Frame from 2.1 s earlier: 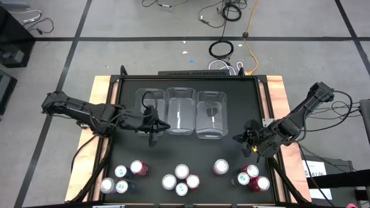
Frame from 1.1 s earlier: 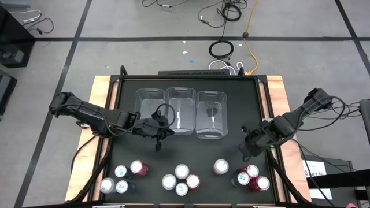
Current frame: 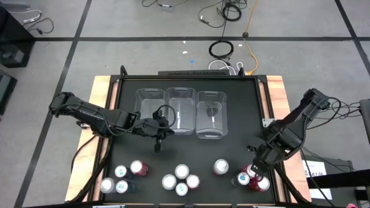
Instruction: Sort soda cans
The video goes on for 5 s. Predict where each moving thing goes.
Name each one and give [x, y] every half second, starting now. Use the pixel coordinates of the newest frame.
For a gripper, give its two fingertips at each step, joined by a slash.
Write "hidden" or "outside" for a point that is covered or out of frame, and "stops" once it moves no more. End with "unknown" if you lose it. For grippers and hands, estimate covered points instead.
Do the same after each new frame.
robot's right gripper: [258, 166]/[263, 157] [255, 173]/[259, 164] [252, 181]/[255, 170] [251, 178]/[254, 168] [251, 178]/[254, 168] [252, 178]/[255, 168] [251, 180]/[254, 171] [250, 179]/[253, 170] [250, 180]/[253, 170] stops

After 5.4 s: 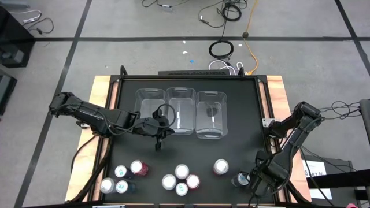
robot's right gripper: [254, 182]/[257, 170] [251, 180]/[254, 168] [251, 179]/[255, 168] [253, 179]/[257, 167] [252, 175]/[256, 164] [252, 177]/[256, 166] [252, 177]/[257, 165] [255, 178]/[259, 166] [257, 181]/[260, 167] [257, 180]/[260, 167] [259, 176]/[263, 162]

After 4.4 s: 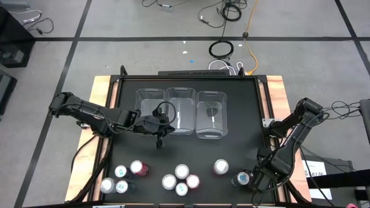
red soda can: [250, 173] [250, 173] [250, 173] [250, 173] [250, 172] [249, 172] [249, 171] [249, 170] [250, 168] [247, 157] [235, 139]
robot's right gripper: [257, 181]/[260, 167] [259, 176]/[262, 163] [259, 178]/[262, 161] [253, 178]/[256, 161] [252, 177]/[255, 160] [251, 177]/[255, 161] [247, 173]/[252, 158] [249, 172]/[253, 161] [255, 168]/[259, 156] [251, 160]/[257, 149] [239, 142]/[246, 131]

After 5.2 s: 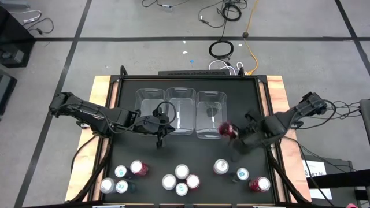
red soda can: [228, 130] [212, 113] [212, 107] [214, 107] [215, 106] [217, 106] [219, 104] stops
robot's left gripper: [175, 129]/[175, 130] [175, 125]/[176, 126] [171, 125]/[171, 126] [161, 120]/[161, 121] [155, 121]/[155, 122] stops
robot's right gripper: [229, 133]/[237, 122] [211, 113]/[218, 104] [213, 107]/[221, 100] [214, 103]/[222, 97] [210, 102]/[220, 95] [212, 102]/[222, 95] [214, 100]/[224, 92] [213, 96]/[224, 90] [210, 120]/[221, 112] [212, 129]/[223, 121] [213, 132]/[224, 123]

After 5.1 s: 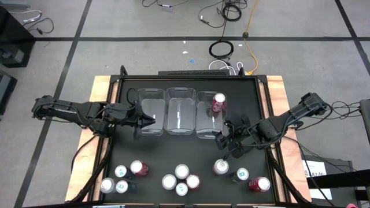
robot's left gripper: [155, 120]/[156, 122] [155, 114]/[157, 126] [156, 112]/[158, 124] [155, 111]/[158, 123] [155, 110]/[158, 124] [157, 112]/[159, 125] [164, 136]/[163, 153] [168, 160]/[167, 179] [166, 174]/[166, 192] [167, 173]/[167, 191] [168, 172]/[169, 189]
robot's right gripper: [213, 132]/[224, 123] [213, 131]/[224, 124] [213, 131]/[224, 124] [212, 133]/[223, 125] [212, 133]/[224, 126] [213, 136]/[224, 128] [219, 146]/[229, 137] [222, 150]/[232, 139] stops

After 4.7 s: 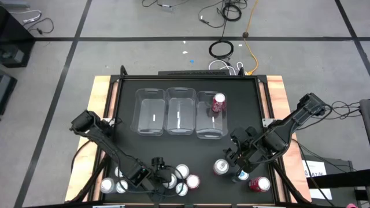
silver and red soda can: [169, 181] [170, 181] [170, 179] [170, 178] [166, 173] [157, 145] [153, 106] [150, 100] [149, 99] stops
robot's left gripper: [168, 172]/[168, 189] [169, 170]/[170, 187] [173, 171]/[174, 188] [171, 171]/[172, 186] [167, 169]/[168, 184] [155, 135]/[160, 147] [152, 96]/[157, 107] [147, 93]/[153, 101] [144, 93]/[151, 100] stops
robot's right gripper: [224, 150]/[233, 140] [224, 150]/[233, 140] [224, 150]/[233, 140] [224, 150]/[234, 139] [224, 150]/[234, 139] [223, 148]/[233, 137] [221, 144]/[232, 136] stops

